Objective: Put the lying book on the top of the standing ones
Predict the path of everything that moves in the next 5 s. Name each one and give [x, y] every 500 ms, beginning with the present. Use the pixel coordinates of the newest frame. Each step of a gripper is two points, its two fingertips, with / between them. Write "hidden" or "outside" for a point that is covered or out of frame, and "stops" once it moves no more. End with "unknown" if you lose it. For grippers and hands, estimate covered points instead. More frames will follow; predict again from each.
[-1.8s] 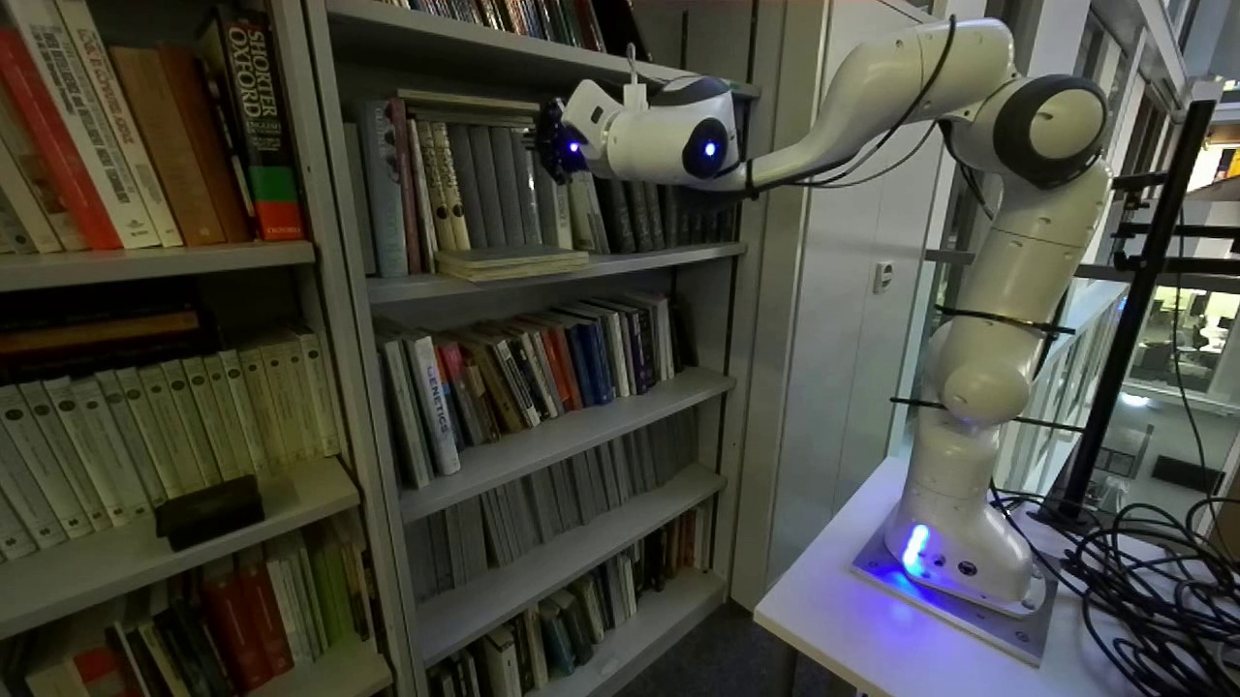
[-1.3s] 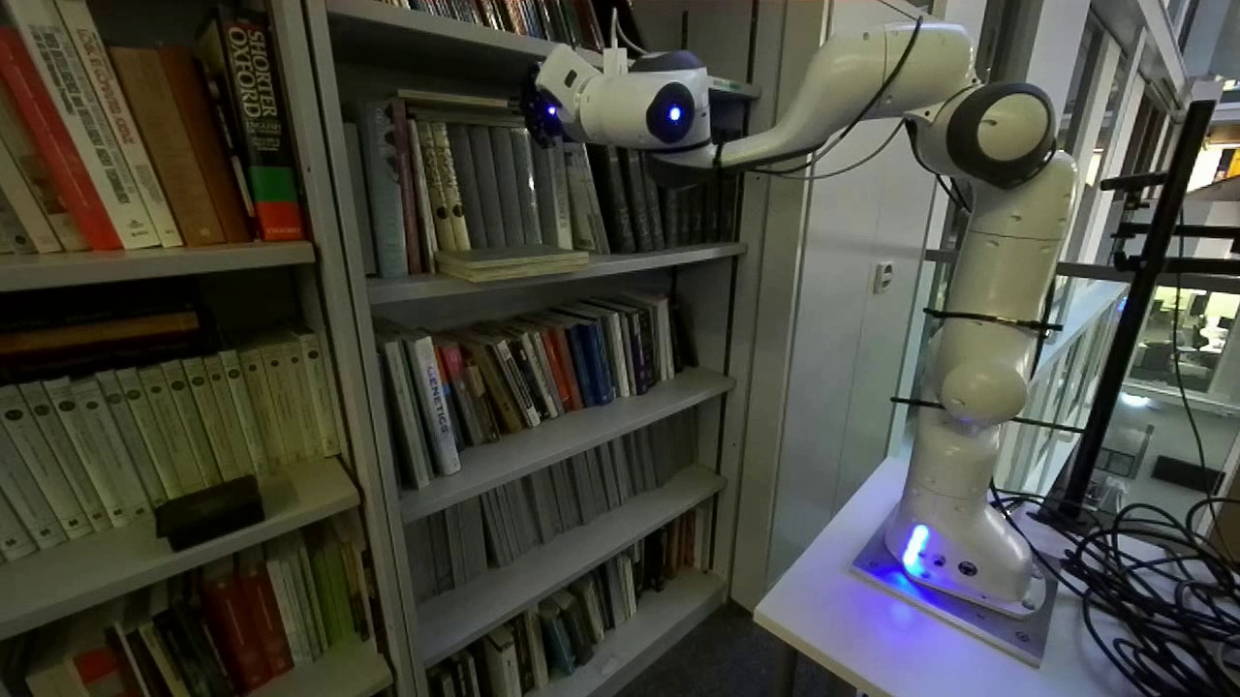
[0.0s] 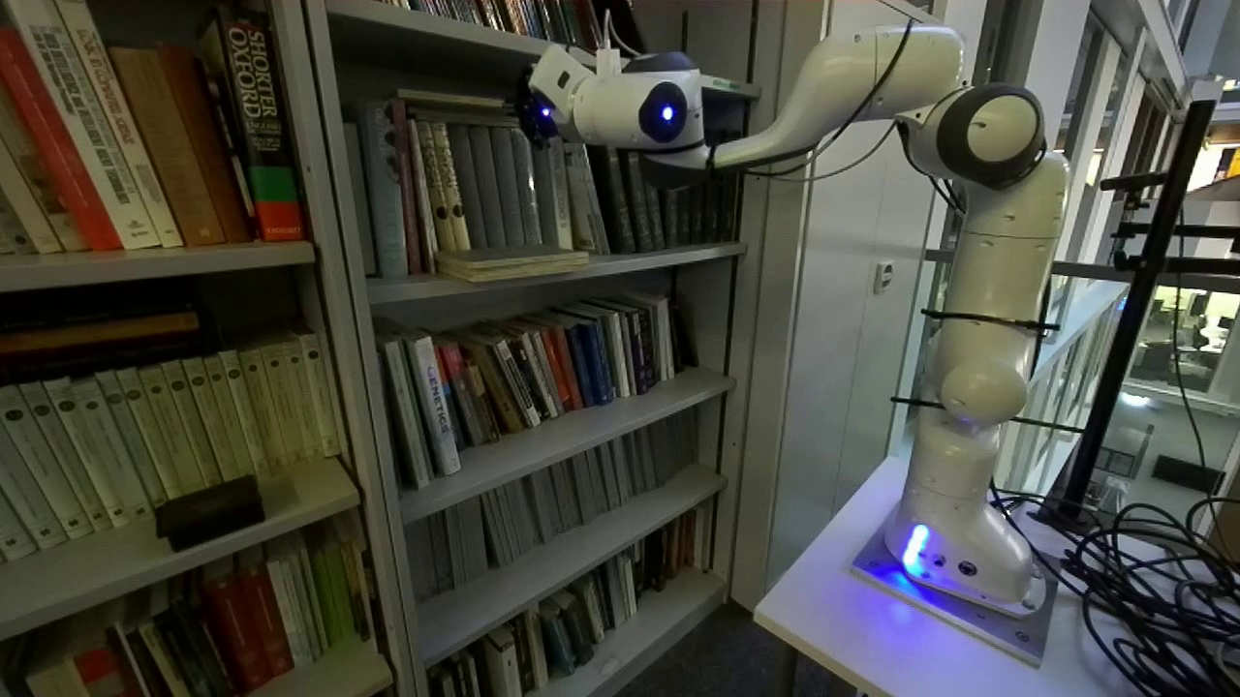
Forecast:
gripper: [506, 105]/[506, 105] [505, 109]/[505, 110] [505, 107]/[505, 108] [497, 106]/[497, 107] [492, 108]/[492, 109] [484, 107]/[484, 107] [466, 103]/[466, 103] [448, 99]/[448, 100] [424, 88]/[425, 89] [404, 87]/[405, 88] [408, 95]/[408, 95]

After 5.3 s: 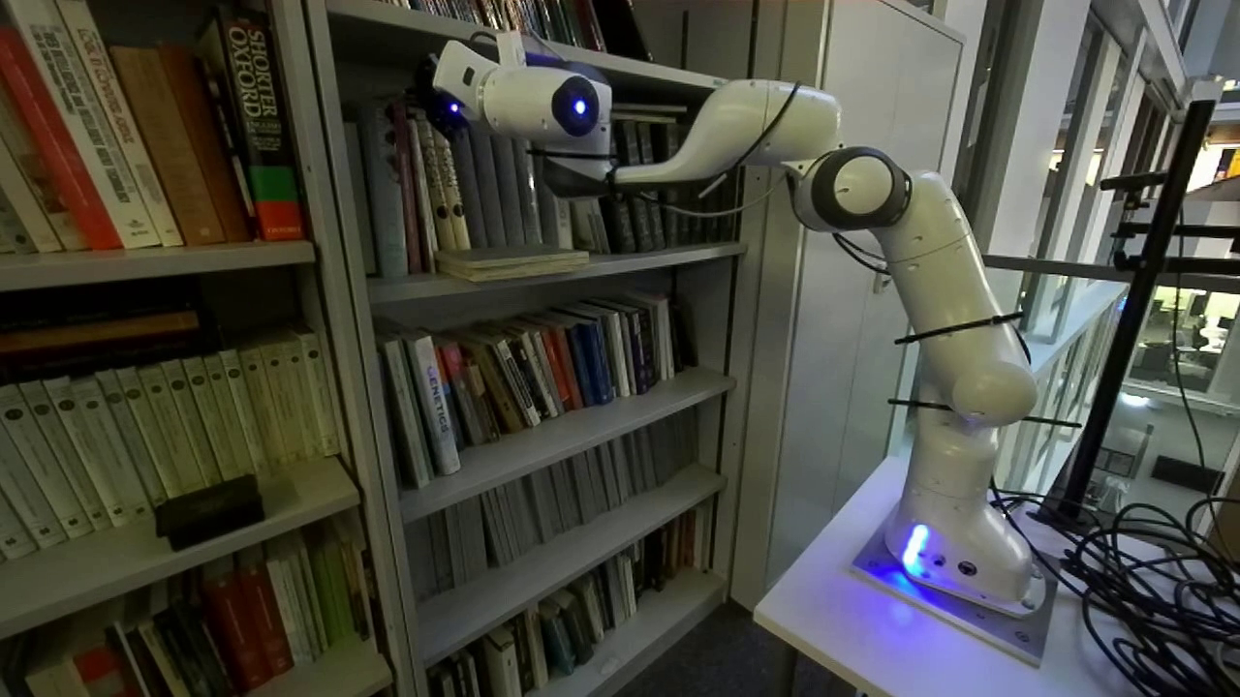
gripper: [409, 95]/[409, 95] [420, 99]/[420, 100] [439, 101]/[439, 102] [440, 101]/[440, 101] [439, 108]/[439, 109] [453, 100]/[453, 101] [483, 142]/[483, 143] [534, 214]/[534, 215] [584, 280]/[584, 281] [654, 297]/[654, 298] [667, 288]/[693, 295]

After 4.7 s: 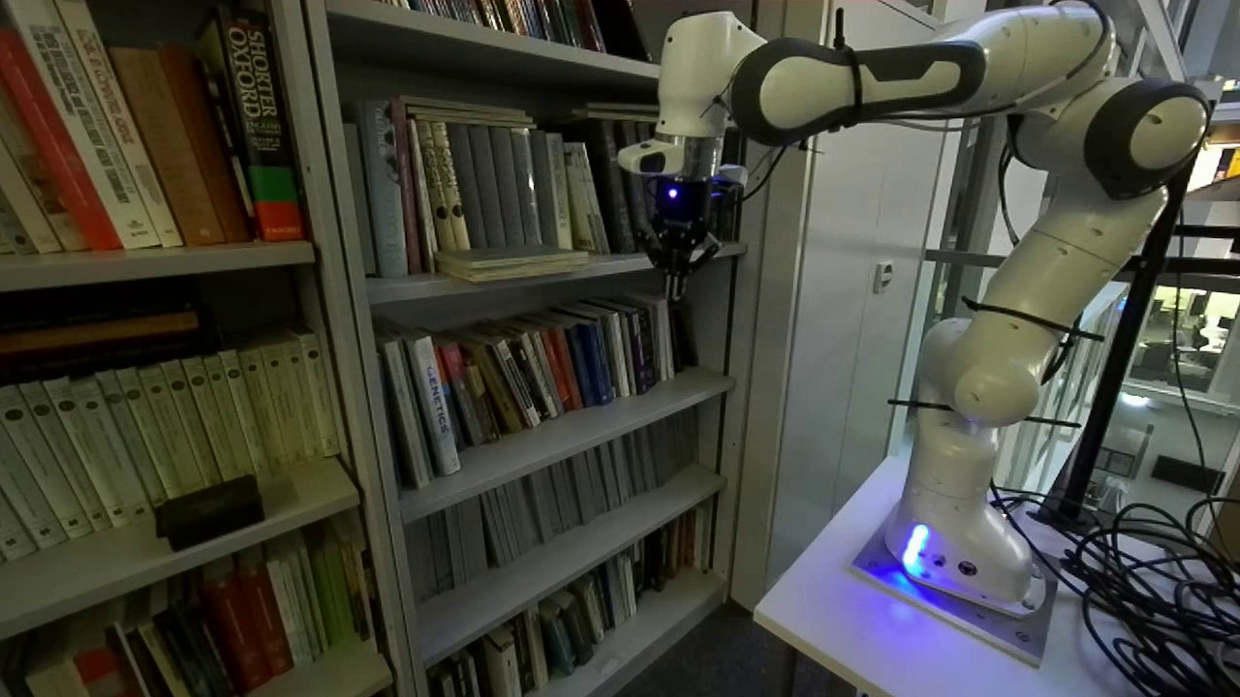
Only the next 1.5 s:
gripper: [670, 295]/[674, 296] [663, 287]/[699, 295] [664, 289]/[718, 302] [673, 294]/[728, 307]

